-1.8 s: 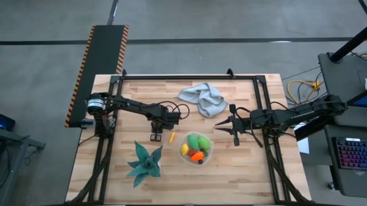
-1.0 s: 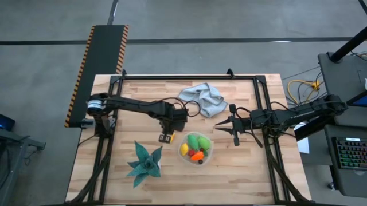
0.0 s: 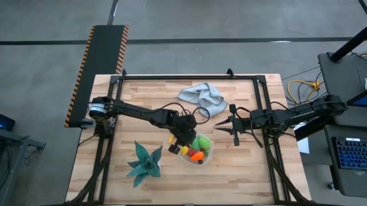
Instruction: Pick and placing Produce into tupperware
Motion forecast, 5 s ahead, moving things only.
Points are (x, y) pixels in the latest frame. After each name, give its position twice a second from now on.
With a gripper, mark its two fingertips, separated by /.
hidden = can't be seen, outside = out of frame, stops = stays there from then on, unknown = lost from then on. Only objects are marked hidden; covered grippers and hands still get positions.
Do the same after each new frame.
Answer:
yellow baby corn: (172, 137) (172, 137) (172, 137) hidden hidden hidden hidden hidden hidden hidden (190, 142)
robot's left gripper: (192, 144)/(191, 145) (192, 145)/(191, 146) (195, 140)/(192, 146) (180, 132)/(181, 138) (173, 129)/(177, 134) (172, 132)/(176, 136) (172, 135)/(176, 140) (172, 138)/(173, 138) (176, 134)/(176, 134) (192, 137)/(192, 138) (194, 144)/(194, 144)

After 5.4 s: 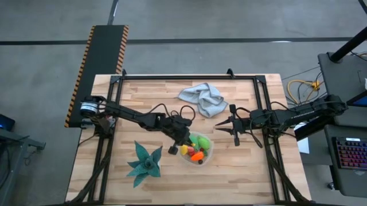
robot's left gripper: (194, 144)/(193, 144) (194, 143)/(193, 146) (189, 135)/(188, 137) (142, 122)/(142, 122) (130, 119)/(130, 119) (136, 116)/(136, 116) (142, 119)/(142, 119) (144, 119)/(144, 119) stops
robot's right gripper: (215, 128)/(215, 126) (215, 128)/(215, 126) (215, 128)/(215, 126) (215, 128)/(215, 126) (215, 128)/(215, 126) (215, 128)/(215, 126) (215, 128)/(215, 125) (215, 127)/(215, 125) (223, 123)/(223, 121) (224, 114)/(224, 112) (226, 117)/(226, 116)

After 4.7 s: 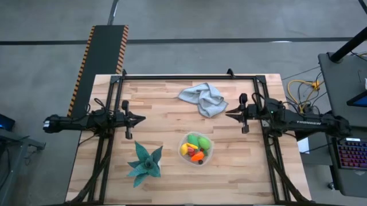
robot's right gripper: (225, 114)/(225, 113) (226, 120)/(226, 119) (231, 120)/(231, 120) stops

